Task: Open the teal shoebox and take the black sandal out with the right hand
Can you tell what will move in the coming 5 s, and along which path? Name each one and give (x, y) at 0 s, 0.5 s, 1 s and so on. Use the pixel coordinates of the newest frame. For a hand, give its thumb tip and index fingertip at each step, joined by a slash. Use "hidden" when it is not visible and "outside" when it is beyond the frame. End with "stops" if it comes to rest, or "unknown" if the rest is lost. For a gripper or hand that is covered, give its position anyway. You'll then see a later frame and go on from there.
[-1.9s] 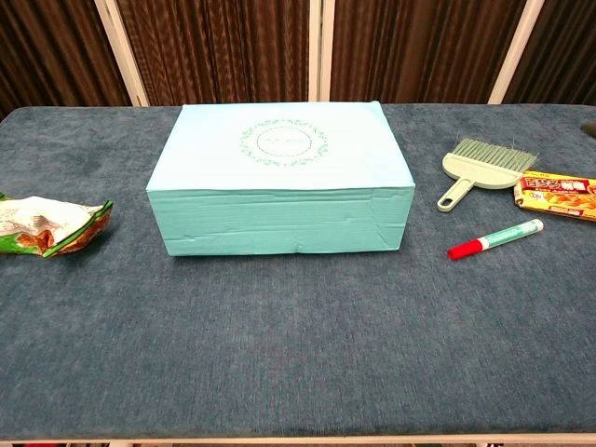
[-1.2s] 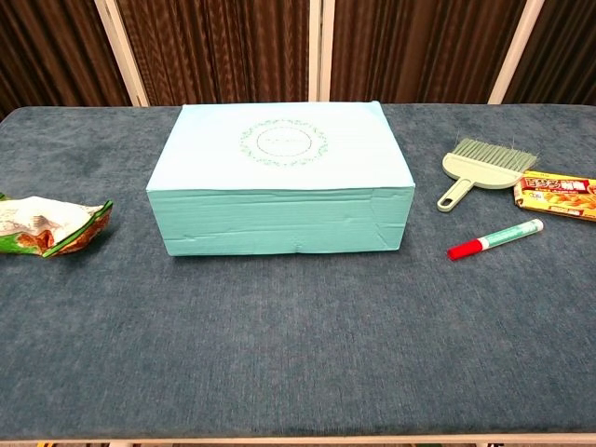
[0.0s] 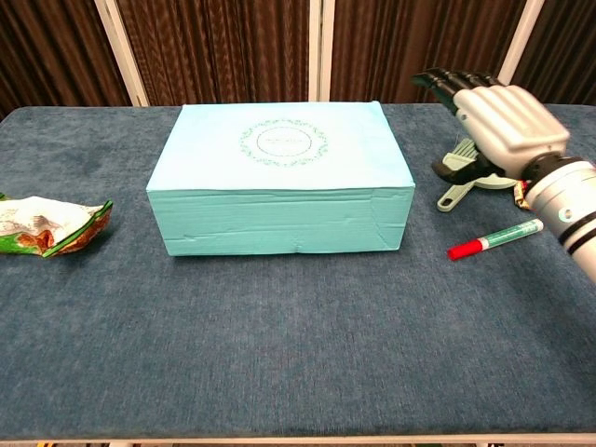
teal shoebox: (281, 179) (272, 180) (265, 180) (259, 181) (258, 182) (258, 182) (253, 181) (251, 178) (250, 163) (264, 133) (284, 129)
right robot hand: (432, 165)/(412, 79) (402, 178)/(374, 80) (379, 203)/(351, 88) (366, 209)/(331, 86) (403, 204)/(359, 96) (392, 200)/(351, 102) (372, 194)/(332, 102) (368, 179)/(340, 119) (371, 155)/(360, 111) (372, 125)/(387, 98) (388, 92)/(406, 92)

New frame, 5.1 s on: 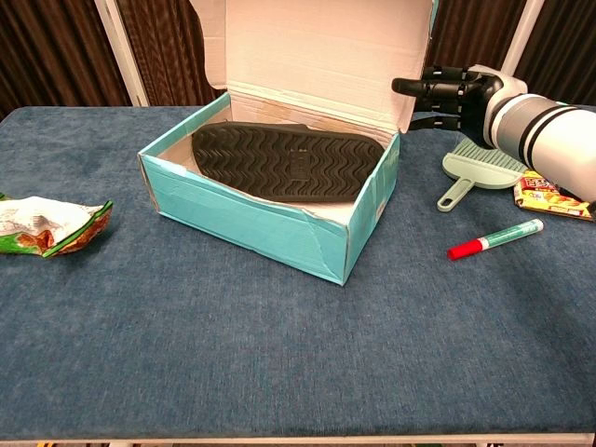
teal shoebox: (289, 129) (284, 138) (277, 160) (277, 160) (277, 160) (277, 160) (277, 160) (277, 161) (286, 167) stops
black sandal: (288, 162) (286, 162) (282, 160) (282, 161) (282, 161) (282, 161) (282, 161) (280, 164) (288, 171) (284, 134) (309, 68)
right robot hand: (392, 85)/(410, 90) (411, 47)/(427, 61) (453, 7)/(480, 23) (367, 78)/(375, 24) (300, 130)/(270, 40) (266, 156)/(237, 76) (251, 166)/(228, 97) (253, 176)/(228, 120) (250, 160)/(242, 136) (244, 117)/(237, 90) (265, 41)/(258, 8)

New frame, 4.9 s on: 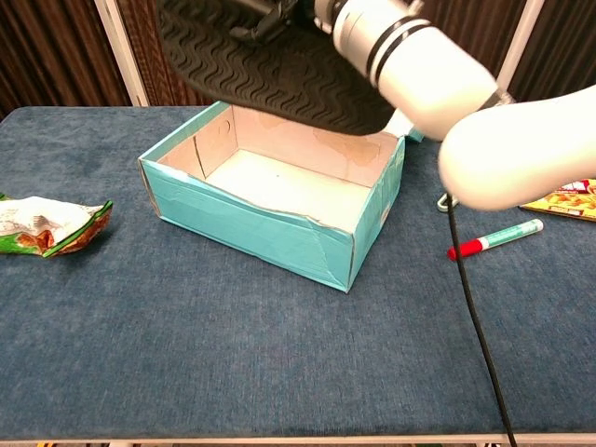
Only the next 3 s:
black sandal: (275, 61) (446, 93) (542, 130) (532, 176) (508, 183) (504, 184) (504, 184)
right robot hand: (231, 33)/(223, 0) (403, 75)/(395, 40) (505, 115)/(498, 84) (496, 164)/(484, 135) (498, 188)/(463, 101) outside outside

